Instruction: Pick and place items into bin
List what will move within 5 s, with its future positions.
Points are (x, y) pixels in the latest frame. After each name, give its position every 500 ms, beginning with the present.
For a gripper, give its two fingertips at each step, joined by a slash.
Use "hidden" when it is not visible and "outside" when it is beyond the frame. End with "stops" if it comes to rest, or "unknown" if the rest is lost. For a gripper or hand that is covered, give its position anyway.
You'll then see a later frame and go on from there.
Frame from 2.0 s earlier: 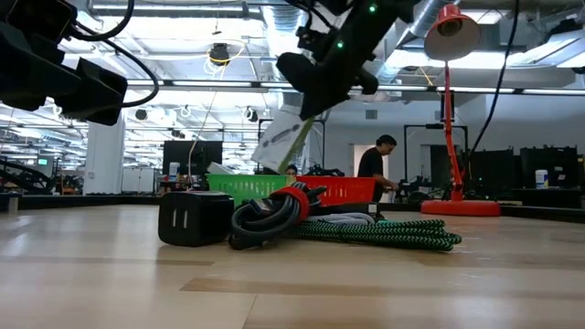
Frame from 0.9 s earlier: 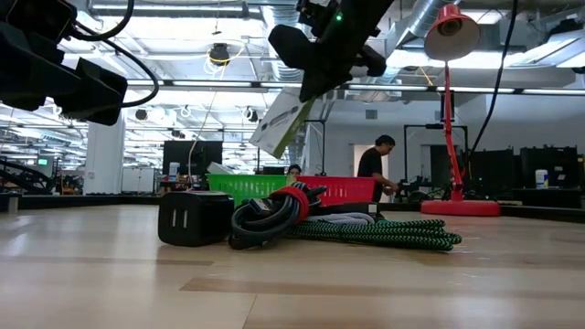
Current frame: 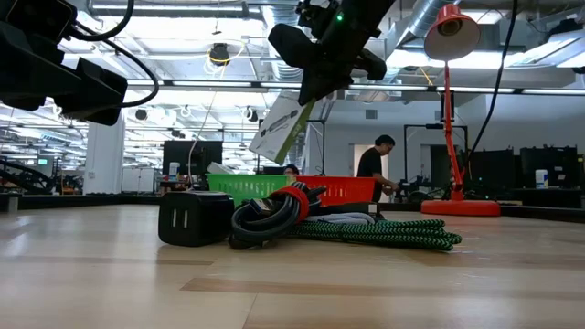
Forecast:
white and green product box: (282, 128) (278, 125) (280, 128) (279, 129) (275, 128) (270, 124) (272, 155) (260, 161) (248, 166) (238, 170) (238, 170)
robot's left gripper: (116, 97)/(81, 85) (116, 97)/(81, 85) (116, 97)/(81, 86) (116, 97)/(81, 86) (116, 97)/(81, 86) (116, 97)/(81, 86) (116, 97)/(81, 86) (116, 98)/(81, 86) (116, 98)/(81, 86) (110, 122)/(74, 114) (109, 123)/(75, 114)
robot's right gripper: (302, 103)/(305, 104) (297, 100)/(301, 100) (295, 100)/(300, 101) (287, 95)/(292, 96) (289, 98)/(293, 99) (284, 95)/(289, 96) (283, 96)/(290, 97) (282, 95)/(290, 97) (304, 119)/(309, 119) (339, 126)/(340, 128) (348, 161)/(348, 164)

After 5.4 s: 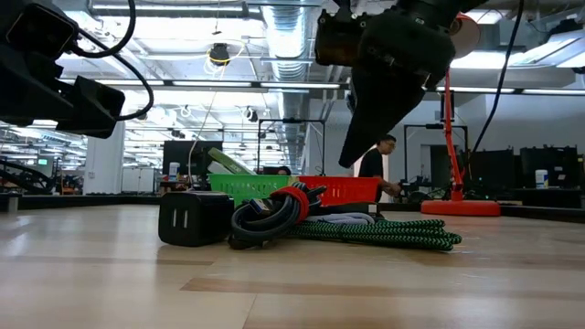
black cable with red strap: (276, 216) (276, 216) (276, 216) (276, 216) (276, 216) (251, 218) (249, 182) (254, 136) (260, 90) hidden hidden
black bundled cable: (336, 213) (336, 213) (336, 213) (336, 213) (336, 213) (323, 214) (319, 214) stops
light grey bundled cable: (327, 220) (327, 220) (327, 220) (327, 220) (327, 220) (305, 220) (295, 219) (288, 217) (282, 215) stops
green and black braided cable: (369, 233) (369, 233) (369, 233) (369, 233) (369, 233) (340, 234) (318, 233) (299, 231) (281, 229) stops
black USB charger: (196, 218) (196, 218) (196, 218) (196, 218) (196, 218) (176, 218) (165, 217) (157, 216) (148, 215) stops
pink USB charger: hidden hidden hidden hidden hidden (146, 213) (139, 212) (130, 211) (122, 209) stops
robot's left gripper: (109, 123)/(75, 114) (113, 123)/(81, 115) (114, 123)/(82, 115) (115, 120)/(83, 111) (116, 116)/(84, 106) (117, 109)/(85, 97) stops
robot's right gripper: (344, 163)/(343, 165) (334, 155)/(327, 154) (328, 147)/(322, 149) (324, 140)/(313, 139) (317, 140)/(307, 137) (293, 206)/(282, 199) (300, 208)/(296, 205) (304, 181)/(303, 181) (292, 98)/(291, 98) (310, 123)/(310, 122) (305, 126)/(304, 125)

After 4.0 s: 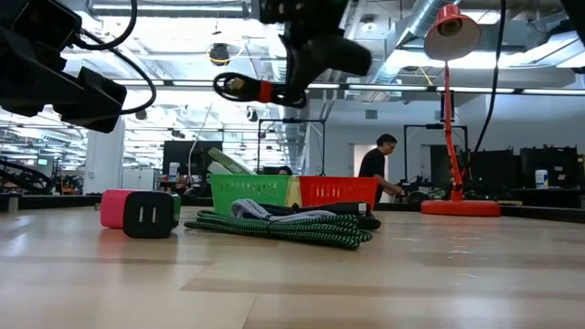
black bundled cable: (318, 216) (318, 216) (318, 216) (318, 216) (318, 216) (318, 216) (318, 216) (318, 216) (320, 216) (333, 205) (298, 131)
robot's right gripper: (292, 98)/(291, 98) (310, 123)/(310, 122) (305, 126)/(304, 125) (312, 131)/(312, 130) (310, 135)/(309, 137) (312, 152)/(309, 156) (320, 181)/(316, 184) (331, 204)/(327, 205) (336, 216)/(333, 217) (358, 203)/(357, 204) (324, 132)/(323, 132)

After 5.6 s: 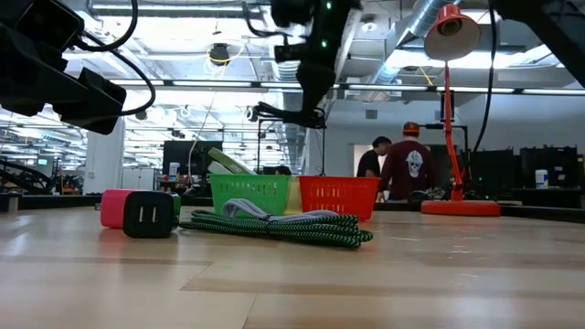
light grey bundled cable: (279, 215) (279, 215) (279, 215) (279, 215) (279, 215) (279, 215) (279, 215) (279, 215) (284, 207) (294, 172) (289, 136)
robot's right gripper: (304, 118)/(304, 117) (301, 122)/(302, 121) (298, 121)/(299, 120) (291, 106)/(291, 112) (261, 112)/(262, 119) (278, 163)/(281, 168) (261, 166)/(268, 177) (250, 218)/(258, 224) (266, 225)/(266, 225) (264, 158)/(265, 159) (253, 98)/(253, 99)

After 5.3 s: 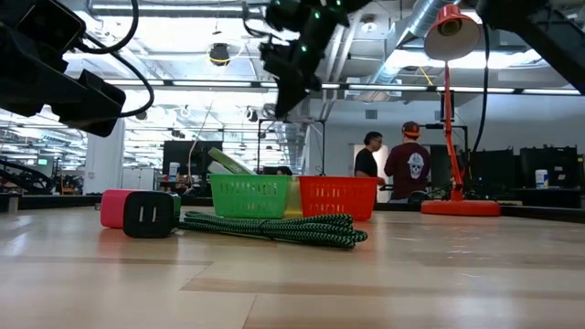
green and black braided cable: (273, 229) (273, 229) (273, 229) (273, 229) (273, 229) (273, 229) (273, 229) (273, 229) (272, 217) (274, 149) (274, 78)
robot's left gripper: (118, 110)/(87, 96) (120, 110)/(89, 97) (128, 94)/(100, 78) (185, 80)/(160, 73) (223, 131)/(199, 127) (247, 175)/(220, 175) (259, 221)/(234, 220) (254, 238)/(229, 237) (243, 236)/(242, 236) (269, 152)/(269, 152) (266, 74)/(266, 74)
robot's right gripper: (276, 116)/(277, 116) (277, 117)/(281, 118) (321, 132)/(323, 134) (347, 131)/(347, 132) (369, 102)/(369, 105) (409, 91)/(409, 94) (430, 107)/(429, 109) (431, 115)/(431, 118) stops

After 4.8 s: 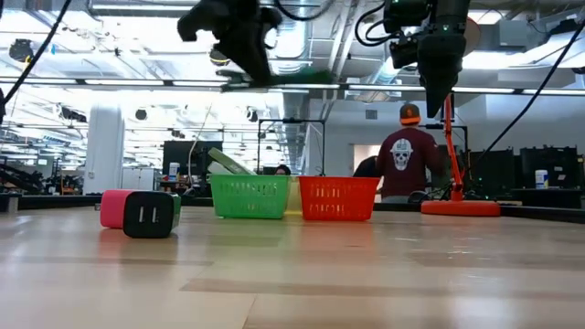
robot's left gripper: (268, 85)/(268, 85) (269, 101)/(269, 101) (276, 135)/(275, 137) (261, 142)/(257, 145) (213, 118)/(205, 111) (181, 96)/(164, 86) (147, 125)/(130, 119) (136, 150)/(115, 143) (139, 174)/(115, 171) (156, 183)/(125, 182) (165, 186)/(131, 187)
robot's right gripper: (430, 115)/(430, 118) (422, 114)/(422, 117) (420, 114)/(420, 116) (415, 113)/(416, 116) (415, 113)/(416, 116) (415, 113)/(416, 116) (411, 108)/(411, 111) (406, 103)/(405, 106) (403, 99)/(402, 103) stops

